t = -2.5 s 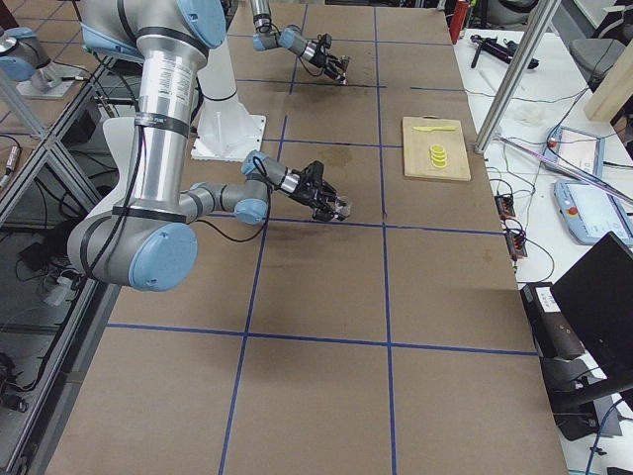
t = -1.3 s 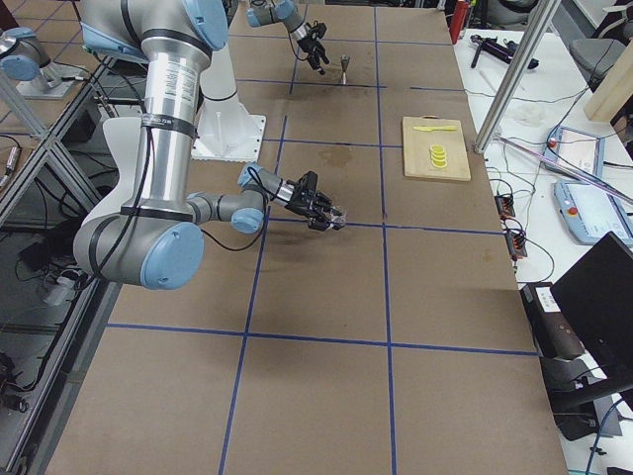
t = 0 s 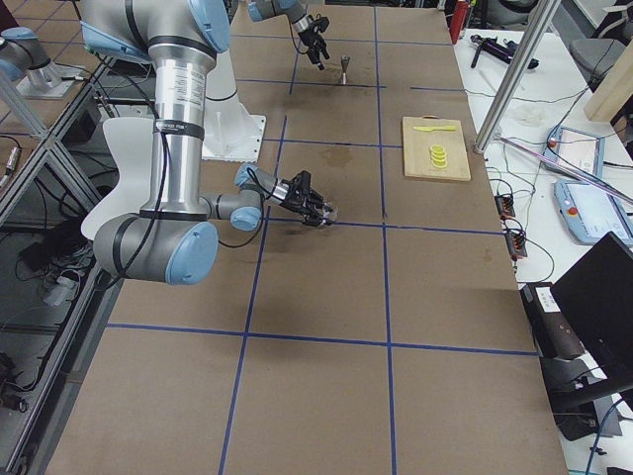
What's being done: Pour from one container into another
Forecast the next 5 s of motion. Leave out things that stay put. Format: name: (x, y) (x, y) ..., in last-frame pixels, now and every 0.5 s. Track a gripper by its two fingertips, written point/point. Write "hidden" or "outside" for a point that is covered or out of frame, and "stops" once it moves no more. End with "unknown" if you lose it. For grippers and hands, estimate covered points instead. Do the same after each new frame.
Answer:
robot's left gripper: (328, 63)/(323, 73) (329, 63)/(323, 72) (329, 62)/(324, 72) (329, 62)/(324, 72) (329, 62)/(324, 72) (326, 58)/(320, 68) (320, 61)/(314, 71) (322, 61)/(316, 72) (333, 55)/(327, 68) (351, 42)/(342, 55) (365, 28)/(356, 38)
robot's right gripper: (333, 214)/(332, 224) (333, 217)/(332, 228) (331, 210)/(331, 229) (331, 210)/(331, 230) (329, 214)/(328, 234) (319, 213)/(320, 233) (308, 209)/(310, 230) (290, 205)/(292, 226) (276, 199)/(278, 220) (282, 190)/(280, 211) (294, 191)/(294, 213)

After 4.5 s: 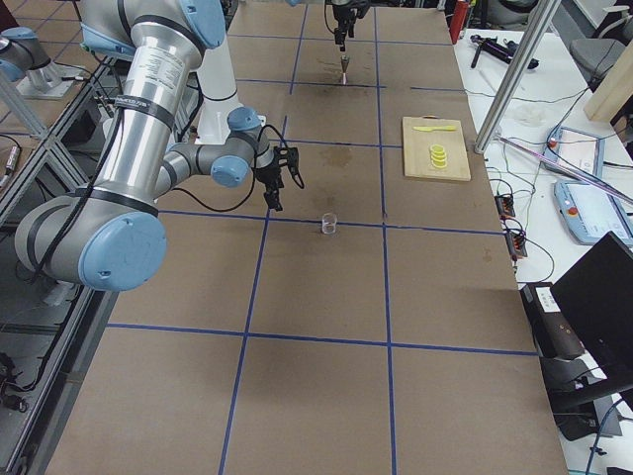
robot's left gripper: (351, 42)/(343, 54) (365, 27)/(357, 38) (380, 13)/(373, 23) outside/(384, 8) (375, 1)/(370, 8) outside/(367, 6) stops
robot's right gripper: (282, 189)/(281, 211) (294, 191)/(294, 214) (312, 209)/(318, 231) (338, 240)/(348, 269) (344, 257)/(351, 290) (350, 278)/(357, 312) (350, 289)/(352, 325) (351, 293)/(350, 328) (359, 297)/(360, 333) (362, 303)/(361, 338) (365, 308)/(365, 344)

